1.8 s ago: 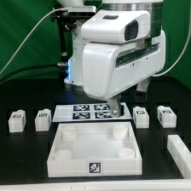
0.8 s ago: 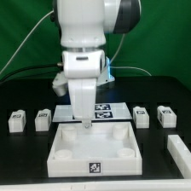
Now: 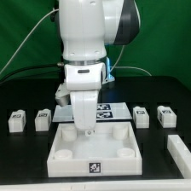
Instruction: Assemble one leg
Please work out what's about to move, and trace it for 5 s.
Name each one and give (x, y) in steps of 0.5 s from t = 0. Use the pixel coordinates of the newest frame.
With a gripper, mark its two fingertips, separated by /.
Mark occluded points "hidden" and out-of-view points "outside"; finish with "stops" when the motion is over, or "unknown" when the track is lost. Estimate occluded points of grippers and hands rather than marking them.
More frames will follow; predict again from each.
white square tabletop: (95, 148) (94, 150) (95, 151) (112, 156) (134, 162) stops
robot gripper: (90, 136)/(90, 124) (90, 134)/(90, 127) (91, 133)/(91, 129) (105, 136)/(104, 132) (123, 142)/(122, 138) (123, 144)/(121, 136) (123, 148)/(120, 132) (124, 150)/(119, 130) (134, 128)/(139, 112) (146, 107)/(163, 96) (148, 108)/(174, 100)

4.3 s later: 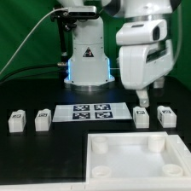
white table leg with tags: (167, 116) (167, 116) (167, 116) (167, 116) (167, 116) (167, 116) (167, 116) (167, 116) (164, 111) (160, 103) (158, 92)
robot gripper: (145, 107)/(158, 94) (147, 108)/(169, 99) (149, 109)/(180, 103) (151, 109)/(189, 107) (151, 109)/(187, 109) (150, 111)/(184, 112) (153, 114)/(180, 114) (156, 116)/(176, 116) (157, 110)/(172, 111) (153, 102)/(168, 101) (149, 90)/(167, 88)

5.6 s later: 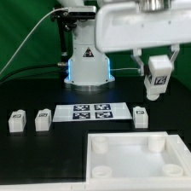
white table leg with tags: (158, 76) (171, 75) (173, 110) (175, 139) (174, 145) (174, 147) (173, 148) stops
robot gripper: (147, 71)/(169, 68) (159, 68)/(183, 63) (161, 102)/(185, 98) (163, 131)/(187, 127) (163, 137)/(186, 133) (163, 139)/(186, 135) (157, 141)/(189, 135) (151, 143)/(189, 135) (153, 139)/(189, 131) (153, 137)/(189, 129) (154, 137)/(189, 131)

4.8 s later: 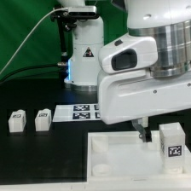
robot gripper: (151, 138)/(189, 131) (157, 137)/(189, 132) (159, 134)/(185, 136) (161, 130)/(181, 138) (164, 129)/(176, 139) (153, 131)/(189, 137) (154, 137)/(189, 132) (161, 137)/(187, 135) (164, 134)/(182, 139) (161, 132)/(177, 146) (158, 131)/(183, 149)

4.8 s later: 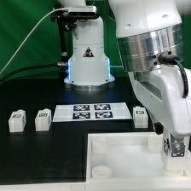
robot gripper: (159, 130)/(178, 150) (155, 132)/(189, 147) (154, 137)/(189, 138) (164, 136)/(187, 138) (167, 133)/(181, 143) (165, 131)/(182, 148) (156, 135)/(188, 144) (151, 143)/(189, 136) (161, 139)/(184, 141) (160, 138)/(185, 146) (160, 137)/(186, 150)

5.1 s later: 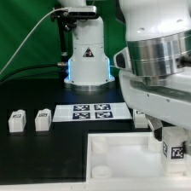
white square tabletop: (134, 162) (134, 162) (134, 162) (134, 162) (134, 162) (134, 162) (134, 162) (134, 162) (134, 162) (134, 160) (134, 156)
white table leg with tags: (175, 150) (175, 150) (175, 150) (175, 150) (175, 151) (174, 151) (174, 152) (174, 152) (174, 152) (175, 153) (176, 154)
robot gripper: (159, 137)/(187, 150) (162, 140)/(187, 148) (164, 144)/(188, 146) (163, 143)/(184, 150) (163, 141)/(178, 158) (163, 141)/(178, 160) (153, 142)/(189, 155) (152, 143)/(189, 146) (157, 142)/(183, 151) (160, 140)/(175, 154) (161, 139)/(166, 155)

